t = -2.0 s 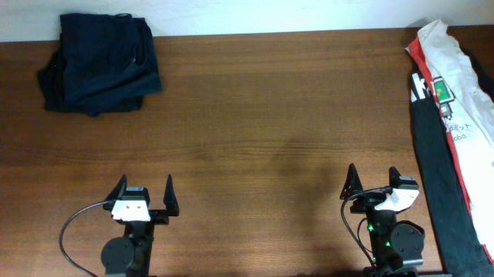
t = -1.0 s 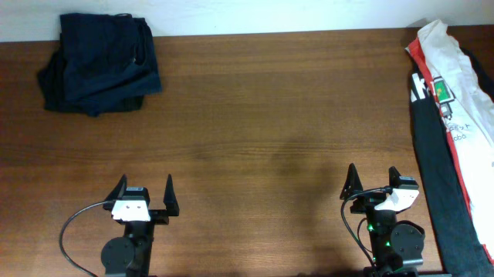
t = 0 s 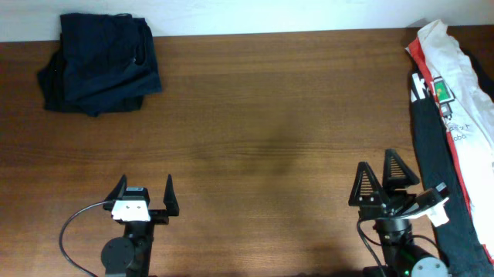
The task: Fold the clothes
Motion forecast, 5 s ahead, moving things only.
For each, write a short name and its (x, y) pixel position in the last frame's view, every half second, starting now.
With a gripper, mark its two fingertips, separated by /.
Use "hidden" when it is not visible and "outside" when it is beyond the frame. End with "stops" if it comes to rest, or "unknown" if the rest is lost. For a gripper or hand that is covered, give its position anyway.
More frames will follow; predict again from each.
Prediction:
white T-shirt with robot print: (468, 123) (468, 123) (468, 123) (468, 123) (419, 122) (298, 118) (223, 135) (214, 142) stops
robot's left gripper: (125, 178)/(166, 178) (125, 178)/(166, 178) (125, 178)/(166, 178) (125, 178)/(166, 178) (125, 178)/(166, 178) (125, 178)/(166, 178) (125, 178)/(166, 178) (124, 177)/(166, 176) (109, 163)/(159, 168) (127, 96)/(171, 106) (178, 131)/(211, 139)
robot's right gripper: (364, 161)/(390, 149) (430, 41)/(482, 53) (473, 89)/outside (464, 108)/(481, 112) (475, 107)/(475, 107) (349, 41)/(349, 41) (234, 113)/(265, 92) (276, 107)/(307, 103) (267, 108)/(295, 107) stops

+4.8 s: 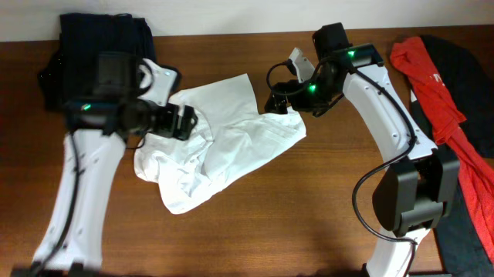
white T-shirt with robot print: (214, 142) (214, 142) (214, 142) (214, 142) (214, 142) (217, 139) (210, 139) (199, 140) (199, 140) (199, 140) (199, 134)
robot's left gripper: (159, 112)/(196, 122) (174, 139)/(205, 145) (188, 142)/(217, 151) (189, 144)/(212, 149) (193, 140)/(211, 144) (201, 135)/(201, 135) (129, 135)/(129, 135) (88, 149)/(88, 149) stops
robot's right gripper: (266, 109)/(294, 108) (267, 110)/(295, 109) (267, 110)/(295, 109) (267, 110)/(295, 109) (267, 110)/(295, 109) (267, 112)/(295, 111) (267, 116)/(296, 114) (257, 126)/(285, 118) (214, 154)/(239, 137) (211, 147)/(227, 138) (215, 142)/(215, 142)

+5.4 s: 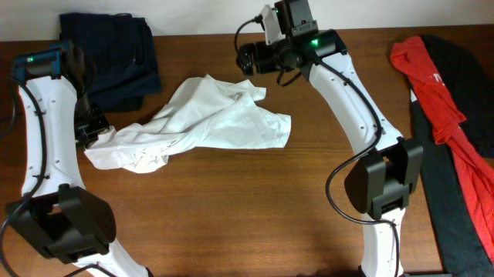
white T-shirt with robot print: (198, 125) (198, 125) (198, 125) (201, 123) (203, 121) (229, 135) (238, 139) stops
robot's left gripper: (88, 149)/(89, 149) (89, 146)/(90, 146) (89, 146)/(90, 146) (89, 146)/(90, 146) (90, 149)/(91, 149) (117, 165)/(121, 164) (132, 181)/(164, 168) (141, 176)/(162, 166) (150, 174)/(150, 174) (130, 168)/(130, 168) (109, 176)/(109, 176)
robot's right gripper: (238, 63)/(269, 58) (209, 117)/(237, 108) (211, 116)/(231, 109) (229, 116)/(229, 116) (269, 110)/(270, 110) (310, 127)/(311, 127) (331, 128)/(371, 134) (330, 127)/(370, 133) (330, 126)/(370, 132) (321, 108)/(358, 115) (302, 126)/(332, 131)

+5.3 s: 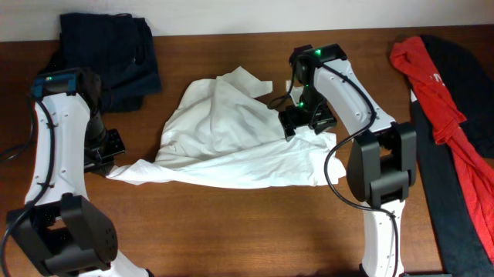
white T-shirt with robot print: (235, 140) (235, 140) (235, 123) (244, 101) (256, 78) (253, 90) (252, 111) (236, 130) stops
robot's left gripper: (109, 176)/(109, 175) (109, 176)/(109, 175) (100, 149)/(100, 149) (3, 106)/(3, 106) (84, 35)/(84, 35) (87, 46)/(87, 46) (131, 103)/(131, 103) (120, 164)/(151, 154) (113, 159)/(148, 147) stops
robot's right gripper: (288, 140)/(316, 133) (296, 149)/(308, 145) (320, 104)/(320, 104) (422, 50)/(422, 50) (386, 18)/(387, 18) (393, 43)/(394, 43) (347, 120)/(347, 120) (322, 155)/(352, 161) (318, 156)/(332, 159) (330, 171)/(330, 171) (319, 158)/(338, 161)

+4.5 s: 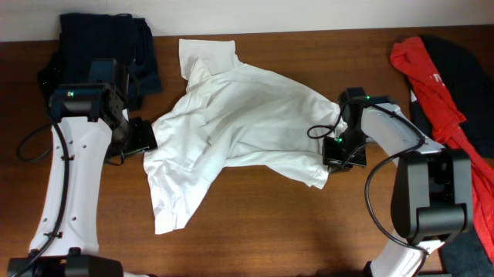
white T-shirt with robot print: (236, 130) (236, 130) (238, 130) (248, 135) (267, 145) (286, 156) (287, 156) (251, 156) (239, 156) stops
robot's left gripper: (113, 159)/(148, 148) (113, 157)/(148, 146) (113, 158)/(148, 146) (113, 158)/(148, 146) (113, 155)/(148, 143) (172, 134)/(186, 131) (186, 145)/(204, 144) (140, 147)/(140, 147) (98, 165)/(134, 155) stops
robot's right gripper: (330, 171)/(330, 171) (319, 158)/(338, 161) (327, 171)/(327, 171) (354, 173)/(354, 173) (423, 199)/(428, 203) (367, 165)/(402, 185) (359, 164)/(394, 182) (358, 163)/(393, 181) (337, 131)/(371, 143) (347, 122)/(377, 134) (350, 120)/(366, 127)

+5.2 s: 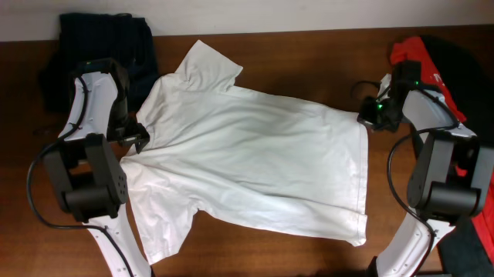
white T-shirt with robot print: (239, 156) (270, 151) (272, 152) (268, 153) (253, 160) stops
robot's left gripper: (102, 162)/(137, 151) (103, 163)/(138, 151) (149, 149)/(182, 139) (168, 159)/(173, 157) (119, 188)/(149, 180) (105, 170)/(143, 154) (102, 179)/(140, 162) (104, 196)/(146, 177) (138, 226)/(172, 209) (156, 236)/(173, 224) (153, 238)/(176, 223)
robot's right gripper: (361, 121)/(361, 121) (404, 102)/(404, 102) (359, 109)/(391, 126) (319, 113)/(352, 124) (318, 126)/(352, 136) (330, 135)/(370, 146) (360, 135)/(407, 146) (382, 132)/(431, 148) (378, 127)/(426, 143) stops

